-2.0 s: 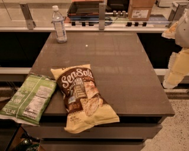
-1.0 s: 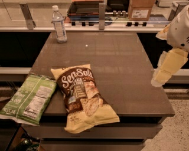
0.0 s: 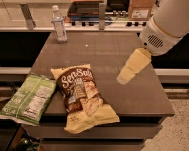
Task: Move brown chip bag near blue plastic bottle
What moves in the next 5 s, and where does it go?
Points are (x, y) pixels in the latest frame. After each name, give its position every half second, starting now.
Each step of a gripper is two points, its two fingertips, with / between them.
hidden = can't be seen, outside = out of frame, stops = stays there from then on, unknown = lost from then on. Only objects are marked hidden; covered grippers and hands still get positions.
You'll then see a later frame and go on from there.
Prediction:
robot gripper: (121, 81)/(141, 43) (103, 80)/(133, 52) (86, 79)/(124, 61) (71, 81)/(116, 69) (62, 88)/(109, 73) (53, 96)/(101, 78) (50, 100)/(97, 81) (51, 98)/(98, 80) (58, 92)/(102, 75) (65, 91)/(104, 79) (69, 91)/(97, 82)

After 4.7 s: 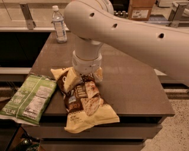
brown chip bag: (84, 98) (85, 96) (84, 95) (84, 95) (84, 95) (84, 95) (84, 95) (84, 95) (86, 83) (89, 65) (92, 47)
robot gripper: (67, 91)/(101, 80) (71, 91)/(96, 82) (72, 90)/(92, 82) (72, 90)/(90, 81) (72, 89)/(90, 81) (72, 89)/(90, 81) (72, 89)/(90, 81) (72, 89)/(90, 81) (75, 78)/(92, 70) (79, 60)/(95, 53) (83, 42)/(98, 36)

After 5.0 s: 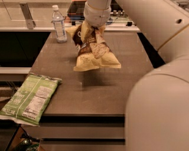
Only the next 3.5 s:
brown chip bag: (92, 47) (91, 38) (90, 29) (89, 25) (86, 29) (85, 32) (86, 33) (86, 35)
robot gripper: (83, 42)/(98, 36) (83, 34)/(97, 28) (83, 25)/(96, 21) (82, 22)/(95, 18) (80, 26)/(92, 22) (79, 28)/(90, 24) (80, 28)/(91, 25) (79, 29)/(91, 26)

